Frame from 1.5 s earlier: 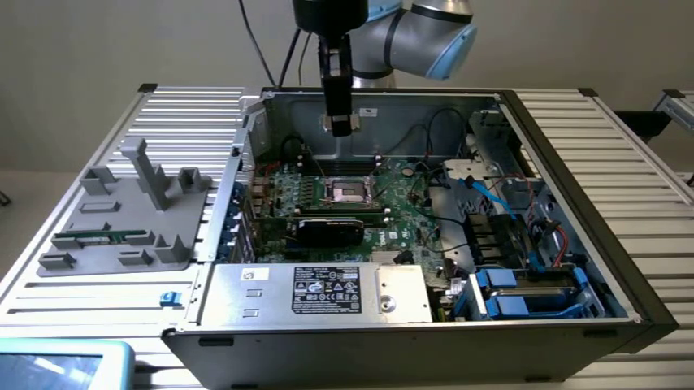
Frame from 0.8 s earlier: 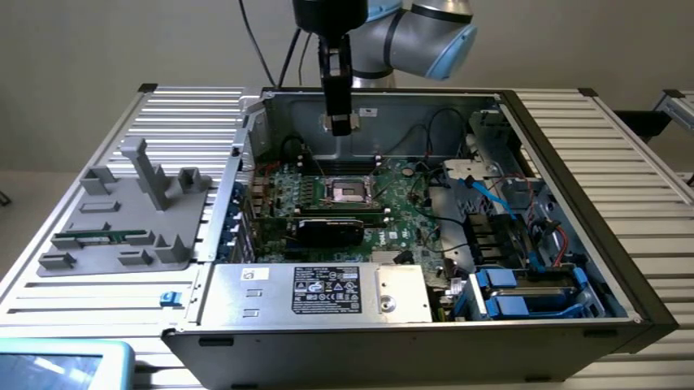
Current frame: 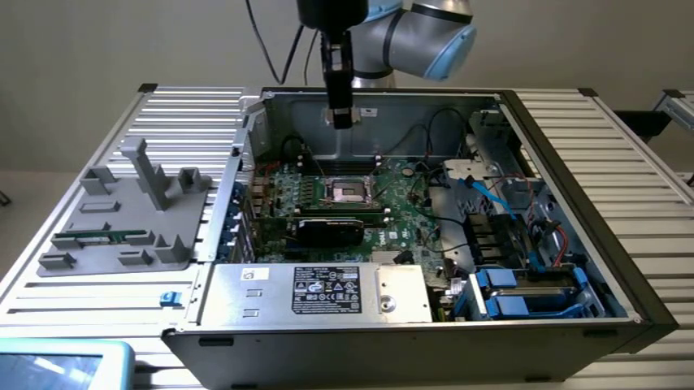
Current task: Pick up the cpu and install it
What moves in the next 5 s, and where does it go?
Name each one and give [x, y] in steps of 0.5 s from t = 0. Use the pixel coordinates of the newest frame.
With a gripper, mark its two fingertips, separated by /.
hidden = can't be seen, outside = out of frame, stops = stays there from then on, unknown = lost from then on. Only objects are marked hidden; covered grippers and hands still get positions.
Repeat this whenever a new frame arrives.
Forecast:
square silver CPU: [343, 116] [344, 113] [345, 110] [346, 107] stops
gripper: [343, 124]/[342, 105] [344, 122]/[343, 103] [345, 118]/[344, 100] [347, 115]/[346, 97] stops

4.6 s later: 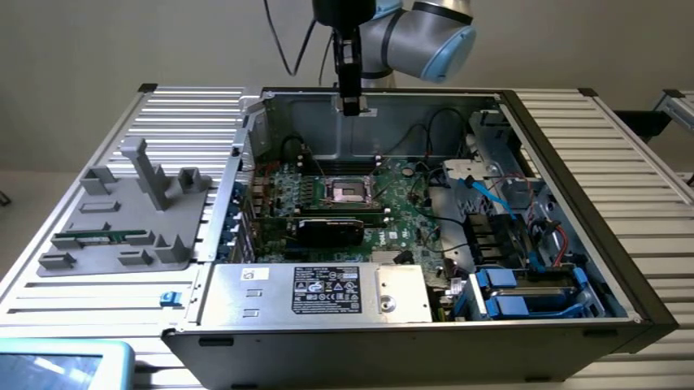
square silver CPU: [350, 104] [350, 109] [350, 114] [350, 119] [350, 124] [350, 129] [350, 134] [350, 139] [350, 144] [350, 149] [350, 155]
gripper: [351, 111]/[350, 94] [351, 117]/[350, 99] [351, 122]/[350, 105] [351, 128]/[350, 110] [351, 133]/[349, 115] [351, 138]/[349, 120] [351, 143]/[350, 125] [351, 148]/[350, 130] [352, 153]/[350, 135] [352, 159]/[350, 140] [352, 164]/[350, 145]

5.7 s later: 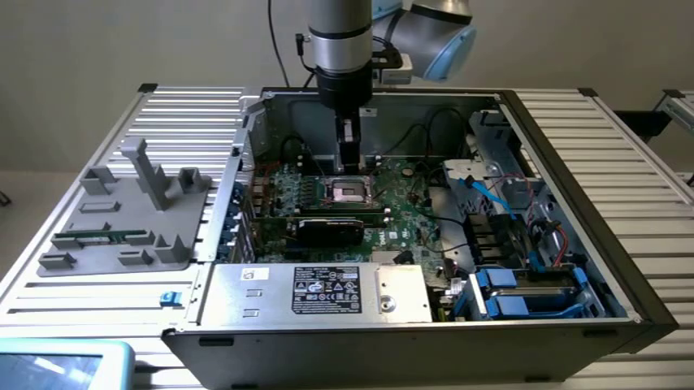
square silver CPU: [350, 163] [350, 168] [349, 173] [349, 177] [349, 182] [349, 184] [349, 186] stops
gripper: [352, 171]/[350, 152] [352, 176]/[350, 157] [352, 181]/[350, 162] [351, 185]/[350, 167] [351, 190]/[350, 171] [351, 193]/[350, 175] [351, 193]/[350, 175] [351, 197]/[350, 178] stops

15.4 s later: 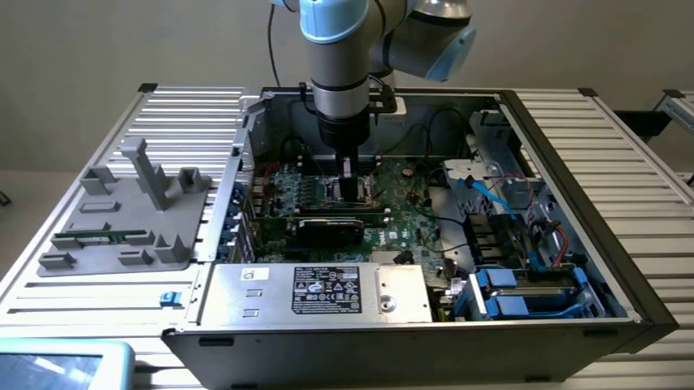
gripper: [351, 201]/[350, 179] [351, 201]/[350, 179] [351, 201]/[350, 179] [351, 201]/[350, 179] [351, 201]/[350, 179] [351, 199]/[350, 177] [351, 198]/[350, 176] [352, 196]/[350, 174] [352, 191]/[351, 171] [352, 184]/[351, 174] [352, 176]/[352, 173]

